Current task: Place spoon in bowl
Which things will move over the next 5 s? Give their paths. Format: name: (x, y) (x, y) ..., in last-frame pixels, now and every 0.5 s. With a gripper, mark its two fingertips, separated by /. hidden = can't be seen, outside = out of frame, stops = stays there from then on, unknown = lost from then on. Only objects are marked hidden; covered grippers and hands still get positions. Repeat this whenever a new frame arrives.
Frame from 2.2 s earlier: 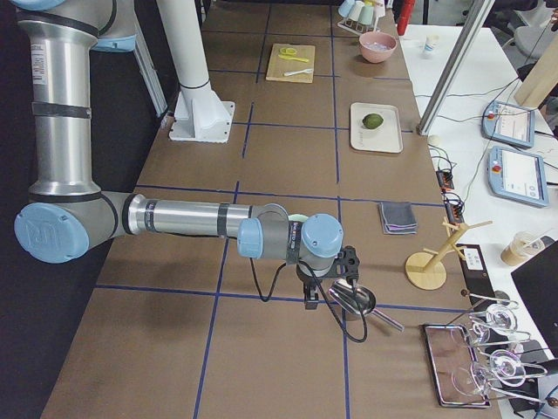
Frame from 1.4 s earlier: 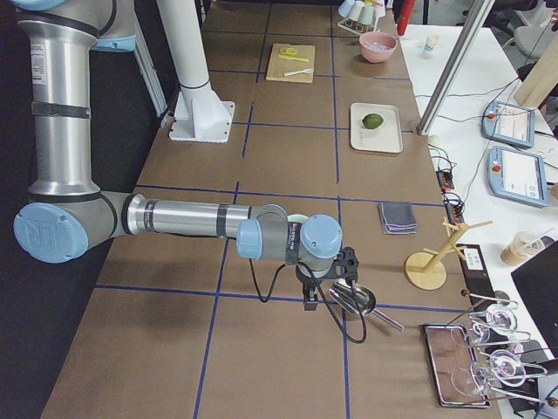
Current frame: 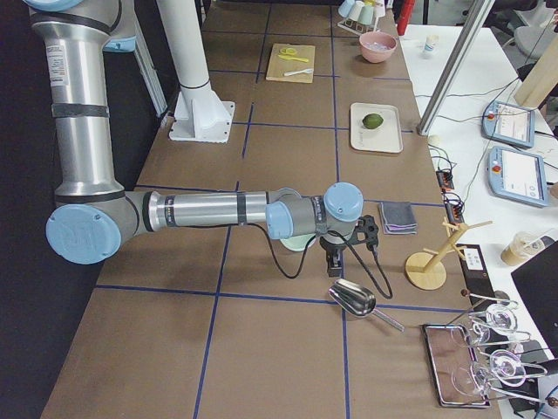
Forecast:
light green bowl: (297, 232) (297, 232) (297, 232) (297, 232) (299, 221) hidden hidden (307, 112) (302, 114) (301, 118) (300, 118)
robot's right gripper: (327, 240)/(330, 269) (317, 226)/(316, 252) (304, 232)/(304, 256) (301, 235)/(301, 257) (298, 245)/(298, 247) (303, 205)/(303, 206) (315, 155)/(315, 156) (303, 123)/(303, 124) (297, 123)/(297, 123) stops

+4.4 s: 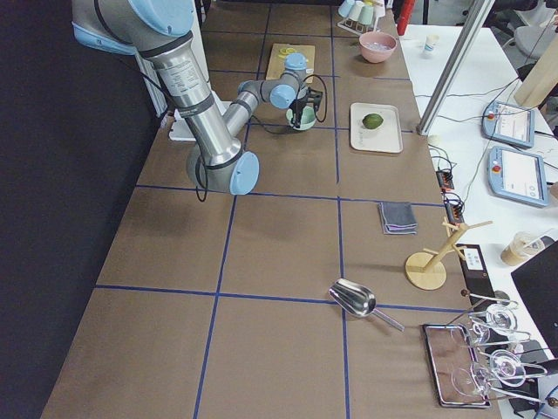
robot's left gripper: outside outside outside (317, 5)/(317, 11) (308, 29)/(310, 37) (301, 53)/(303, 63) (301, 63)/(303, 73) stops
robot's right gripper: (298, 126)/(298, 127) (297, 124)/(296, 125) (299, 115)/(296, 127) (308, 117)/(304, 132) (319, 130)/(319, 146) (329, 148)/(332, 168) (329, 164)/(333, 185) stops

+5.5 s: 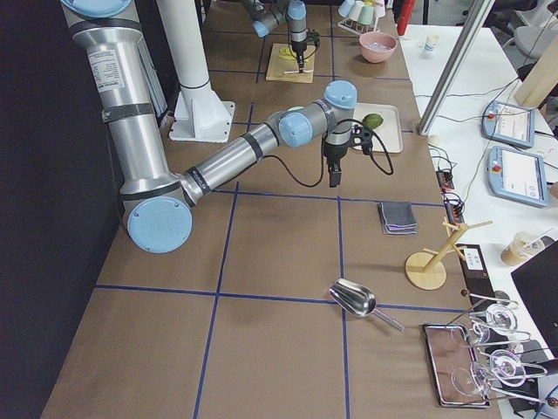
white spoon: (299, 72) (296, 73) (294, 74) (291, 76) (291, 89) (292, 103) (292, 116) stops
robot's left gripper: (301, 70)/(301, 72) (298, 68)/(299, 68) (295, 62)/(295, 63) (293, 74)/(293, 75) (292, 97)/(292, 97) (294, 105)/(294, 106) (293, 105)/(295, 108) (291, 96)/(296, 106) (299, 68)/(301, 78) (314, 35)/(313, 44) (321, 9)/(318, 17)
robot's right gripper: (329, 164)/(333, 186) (329, 163)/(333, 184) (329, 165)/(332, 187) (328, 167)/(331, 189) (326, 170)/(329, 192) (326, 170)/(329, 192) (326, 170)/(329, 192) (326, 172)/(328, 194) (322, 196)/(326, 220) (312, 246)/(317, 275) (307, 269)/(310, 301)

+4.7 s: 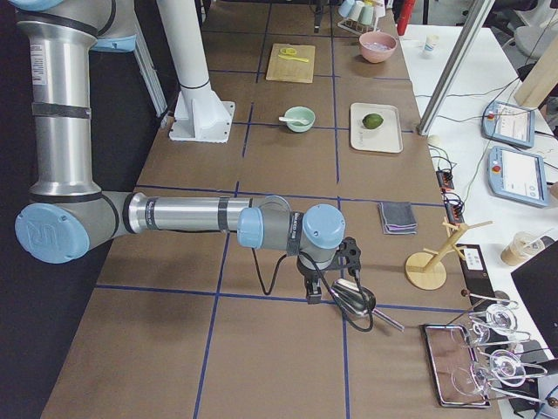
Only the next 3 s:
robot's left gripper: (318, 23)/(316, 32) (322, 1)/(320, 8) outside outside stops

